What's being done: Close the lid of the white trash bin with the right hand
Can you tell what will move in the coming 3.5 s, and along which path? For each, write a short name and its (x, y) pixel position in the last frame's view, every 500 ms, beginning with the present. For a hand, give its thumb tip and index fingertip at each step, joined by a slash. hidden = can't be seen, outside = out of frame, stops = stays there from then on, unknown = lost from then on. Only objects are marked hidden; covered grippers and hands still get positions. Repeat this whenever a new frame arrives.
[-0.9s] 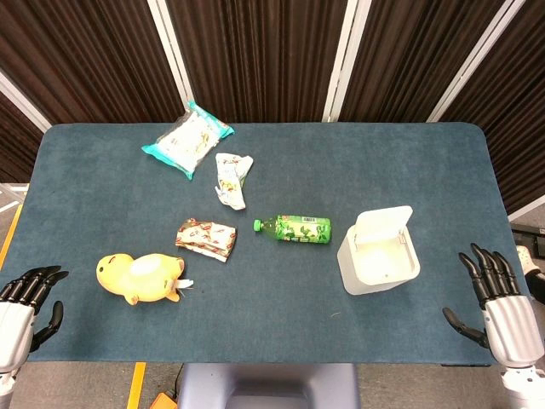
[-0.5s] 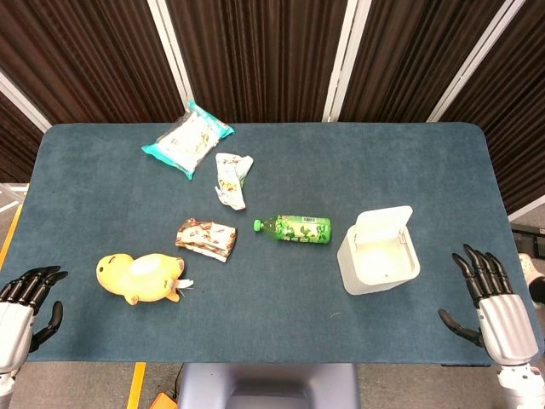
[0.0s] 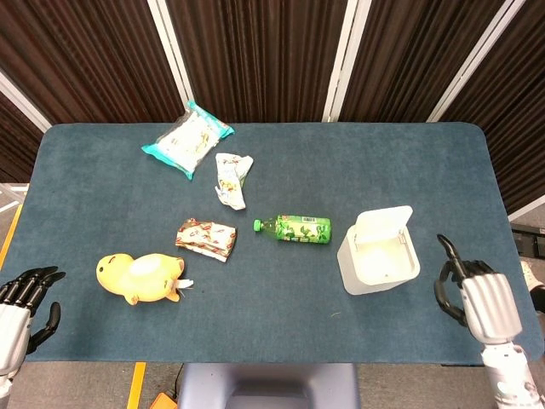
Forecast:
right hand: (449, 263)/(439, 235) (398, 246)/(386, 209) (385, 241)/(374, 201) (386, 269)/(371, 238) (397, 292)/(379, 268) (416, 290)/(401, 265) (416, 288)/(400, 261) (458, 304)/(474, 249)

